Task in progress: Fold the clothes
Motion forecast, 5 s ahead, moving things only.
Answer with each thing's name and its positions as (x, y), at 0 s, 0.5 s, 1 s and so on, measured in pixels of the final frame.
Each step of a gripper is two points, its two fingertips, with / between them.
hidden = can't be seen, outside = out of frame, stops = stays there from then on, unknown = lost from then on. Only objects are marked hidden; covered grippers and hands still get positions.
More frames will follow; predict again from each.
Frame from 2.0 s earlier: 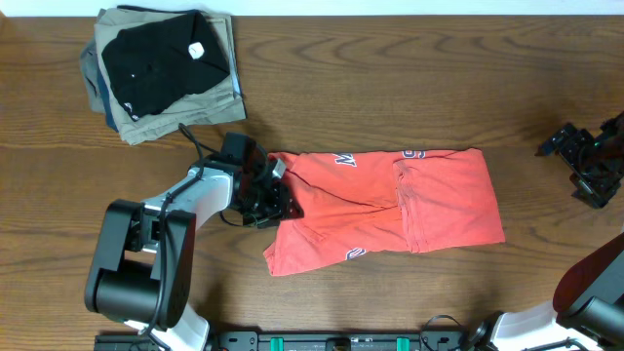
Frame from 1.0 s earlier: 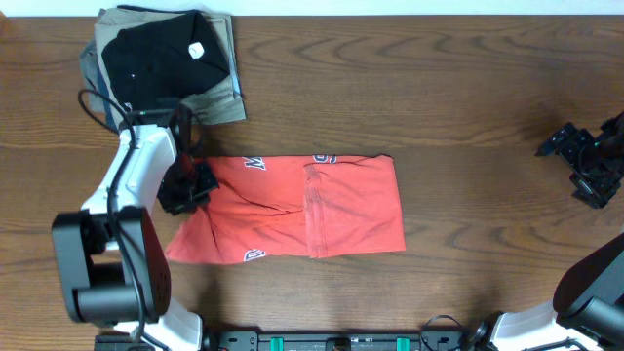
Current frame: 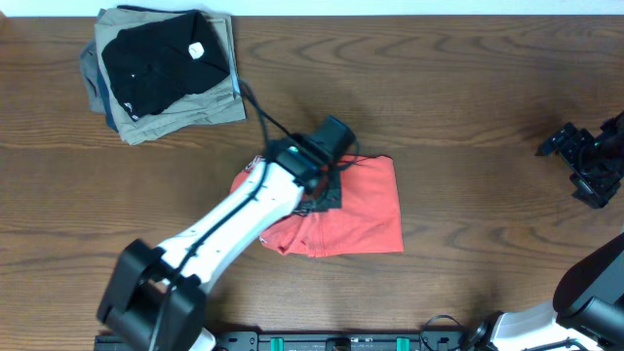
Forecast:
red t-shirt with lettering: (324, 204) (327, 204) (339, 203) (337, 203) (344, 202) (350, 202) stops
robot's left gripper: (319, 201)/(321, 201) (318, 211)/(319, 211) (328, 183)/(330, 183) (361, 203)/(362, 203) (343, 205)/(345, 205) (363, 189)/(365, 190) (381, 203)/(383, 204) (378, 201)/(394, 204) (373, 197)/(398, 203) (365, 182)/(407, 194) (356, 193)/(393, 195)

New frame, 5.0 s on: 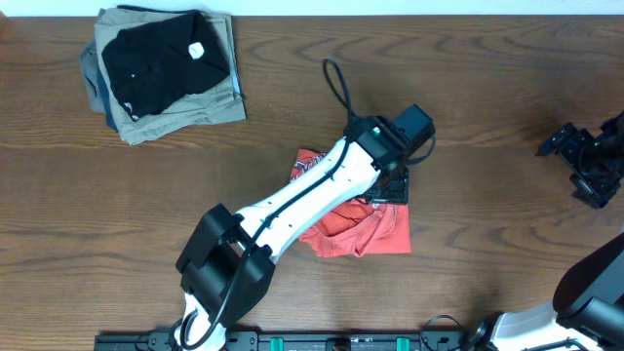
robot's left gripper: (356, 193)/(393, 195) (367, 200)/(400, 185) (368, 196)/(396, 174) (358, 202)/(383, 178) (360, 188)/(373, 175) (377, 178)/(379, 177) (403, 185)/(410, 180) (393, 184)/(436, 174) (349, 183)/(399, 181) (335, 178)/(381, 188) (341, 180)/(378, 193)

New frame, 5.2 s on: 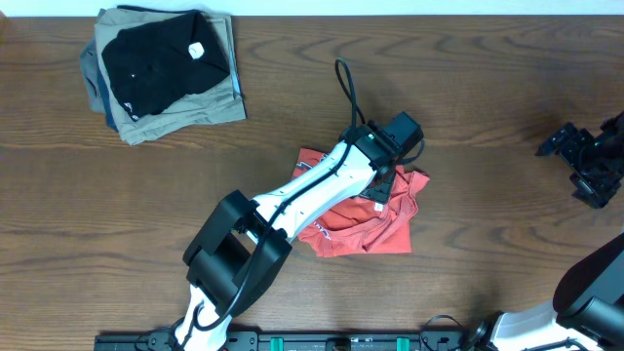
robot's left gripper: (346, 178)/(375, 188) (360, 182)/(361, 183) (382, 165)/(383, 166) (392, 160)/(402, 162) (393, 156)/(433, 163) (356, 178)/(394, 187) (385, 173)/(397, 176) (413, 158)/(414, 159) (415, 179)/(416, 179) (391, 166)/(427, 171) (389, 177)/(422, 177)

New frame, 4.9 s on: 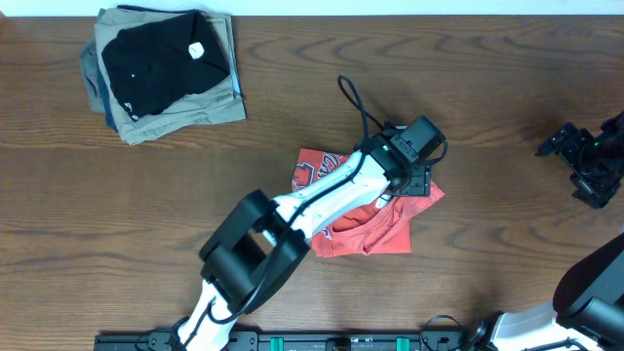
robot's left gripper: (389, 181)/(422, 182) (388, 159)/(419, 158) (411, 159)/(412, 159) (400, 174)/(440, 177) (394, 161)/(445, 168) (338, 211)/(386, 225) (351, 222)/(389, 237) (361, 230)/(383, 240) (370, 236)/(371, 237) (399, 258)/(400, 259) (408, 267)/(432, 284)

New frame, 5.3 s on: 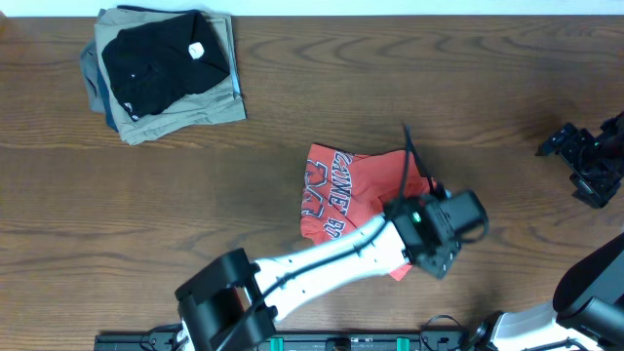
robot's left gripper: (407, 236)/(441, 257) (401, 195)/(434, 209) (410, 209)/(426, 216) (421, 209)/(422, 210) (418, 221)/(420, 223) (414, 212)/(449, 232) (388, 237)/(421, 251) (399, 241)/(402, 242) (408, 234)/(412, 236) (423, 237)/(434, 242) (413, 242)/(436, 254)

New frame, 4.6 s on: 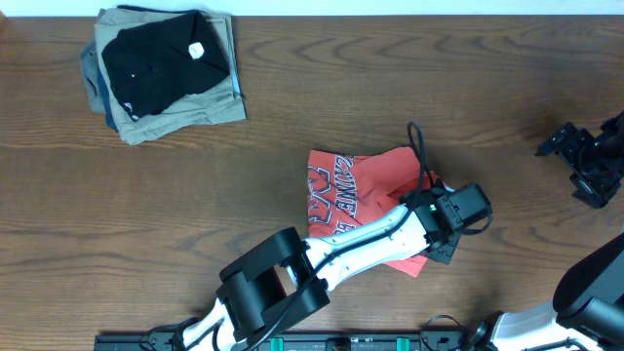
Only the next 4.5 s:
robot's left gripper: (426, 240)/(435, 244) (392, 225)/(436, 248) (302, 206)/(349, 215) (288, 227)/(329, 229) (303, 228)/(325, 229) (314, 235)/(315, 235) (295, 225)/(317, 223) (307, 229)/(346, 224) (315, 237)/(330, 235) (312, 249)/(313, 249)

